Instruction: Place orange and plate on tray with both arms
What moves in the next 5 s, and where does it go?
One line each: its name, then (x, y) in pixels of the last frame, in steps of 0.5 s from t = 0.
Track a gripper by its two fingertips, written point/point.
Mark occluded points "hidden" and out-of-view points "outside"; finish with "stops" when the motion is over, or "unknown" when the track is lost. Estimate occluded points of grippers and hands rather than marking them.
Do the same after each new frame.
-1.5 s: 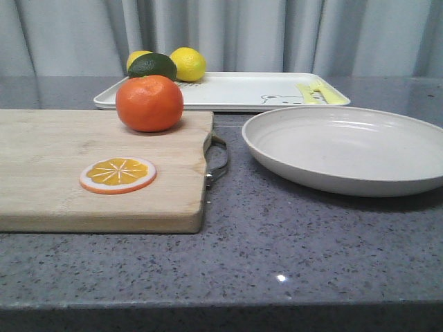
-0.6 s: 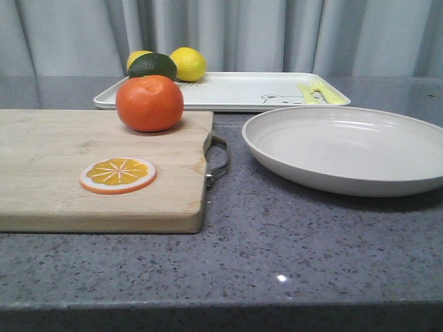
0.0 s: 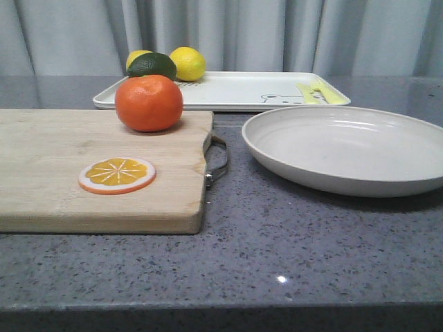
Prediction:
whole orange: (150, 104) (150, 104) (150, 104) (150, 104) (150, 104) (149, 104) (149, 103) (149, 103) (156, 88) (205, 64) (325, 97)
robot's left gripper: outside outside outside outside outside (26, 9)/outside (124, 46)/(173, 32) (140, 95)/(187, 84) (145, 96)/(183, 87) (197, 47)/(235, 33) (324, 91)/(374, 81)

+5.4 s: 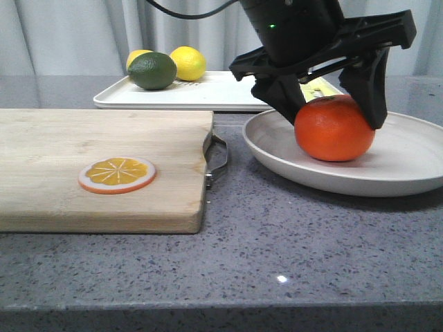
whole orange: (334, 129) (335, 129) (335, 129) (335, 129) (335, 129) (335, 129) (335, 129) (335, 129) (329, 133) (323, 135) (310, 123)
round white plate: (355, 149) (355, 149) (355, 149) (355, 149) (355, 149) (355, 149) (355, 149) (355, 149) (353, 156) (350, 159) (335, 143)
robot's left gripper: (327, 116)/(375, 111) (318, 109)/(379, 104) (327, 53)/(391, 40) outside outside outside outside outside stops
robot's right gripper: outside outside outside outside outside outside outside (424, 119)/outside (416, 135)/(442, 135) (423, 131)/(427, 131) (412, 107)/(416, 108)

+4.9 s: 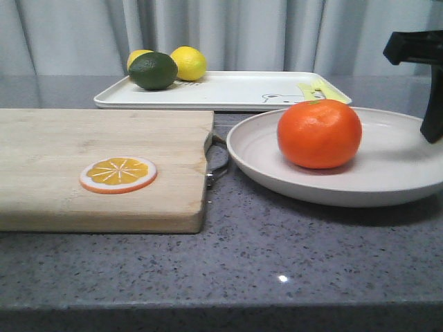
whole orange: (319, 134) (272, 77) (233, 41) (223, 50) (225, 66) (222, 73) stops
round white plate: (345, 155) (294, 93) (249, 54) (236, 61) (238, 75) (236, 84) stops
robot's right gripper: (420, 124)/(424, 125) (374, 53)/(377, 54) (312, 37)/(314, 38) (286, 53)/(288, 54) (295, 64)/(297, 65) (291, 70)/(298, 72) (304, 49)/(311, 51) outside outside outside outside

